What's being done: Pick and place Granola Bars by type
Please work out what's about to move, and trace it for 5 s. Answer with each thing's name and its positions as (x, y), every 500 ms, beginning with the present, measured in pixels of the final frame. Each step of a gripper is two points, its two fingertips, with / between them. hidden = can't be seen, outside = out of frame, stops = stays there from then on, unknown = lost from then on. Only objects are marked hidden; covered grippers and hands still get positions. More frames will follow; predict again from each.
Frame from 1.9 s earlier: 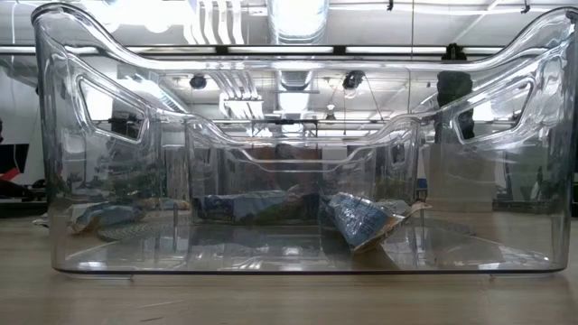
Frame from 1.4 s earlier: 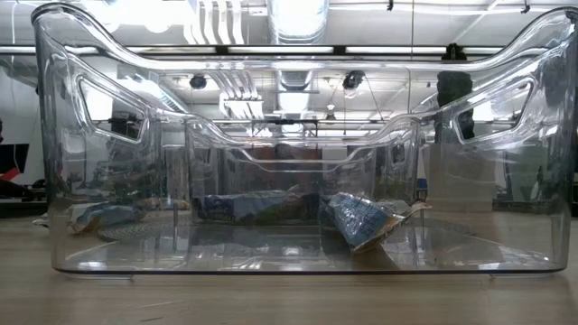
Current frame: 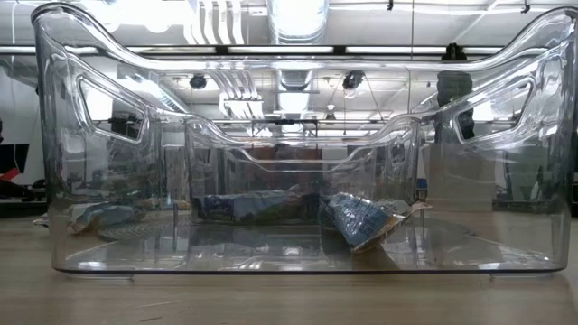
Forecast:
blue and orange granola bar: hidden hidden hidden (423, 31) (429, 153) (433, 227) stops
robot's right gripper: outside outside (390, 39)/(378, 38) (423, 71)/(409, 70) (458, 55)/(421, 57) (428, 49)/(395, 52) outside outside outside outside outside

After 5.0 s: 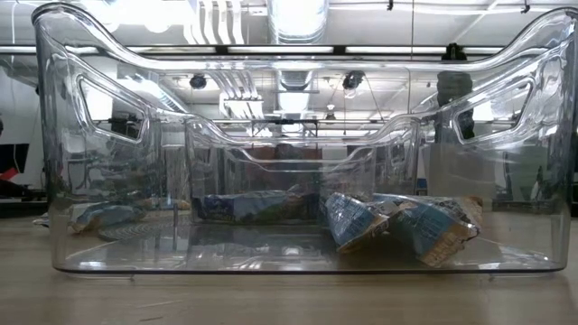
blue and orange granola bar: (164, 205) (164, 205) (164, 205) (164, 205) (164, 205) (164, 205) (164, 205) (164, 205) (166, 202) (174, 183) (192, 113)
robot's left gripper: outside outside (179, 29)/(185, 26) (178, 87)/(184, 84) (168, 148)/(172, 148) (164, 178)/(170, 180) (165, 200)/(172, 201) (161, 208)/(167, 209) (163, 202)/(166, 202) (164, 182)/(166, 181) (191, 118)/(194, 116)

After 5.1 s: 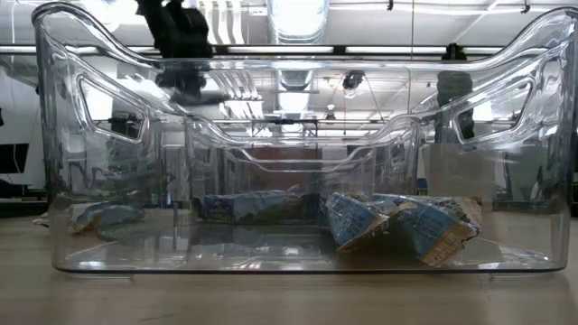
blue and orange granola bar: (196, 97) (219, 10) hidden hidden hidden hidden hidden hidden (277, 15) (272, 14) hidden
robot's left gripper: (195, 104)/(198, 100) (217, 19)/(219, 12) outside outside outside outside outside outside outside outside outside

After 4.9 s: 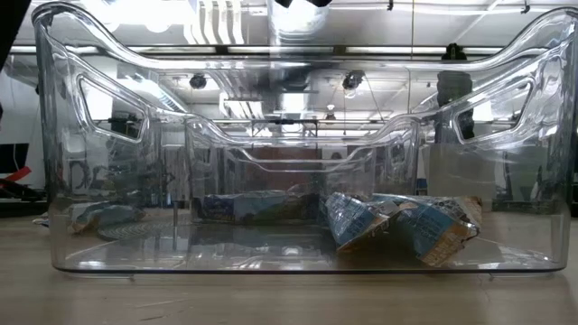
robot's right gripper: outside outside outside outside outside outside outside outside outside (356, 33)/(364, 36) (369, 43)/(377, 45)

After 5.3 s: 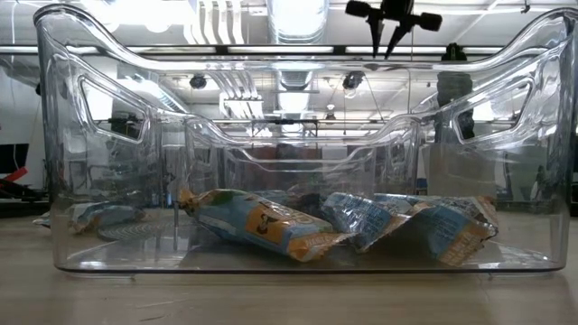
robot's right gripper: (375, 57)/(382, 59) (380, 88)/(397, 89) (375, 128)/(396, 129) (385, 159)/(406, 160) (390, 183)/(411, 187) (386, 193)/(407, 198) (372, 177)/(391, 183) (371, 178)/(389, 184) (370, 191)/(391, 194) (373, 188)/(394, 190) (385, 195)/(407, 194)

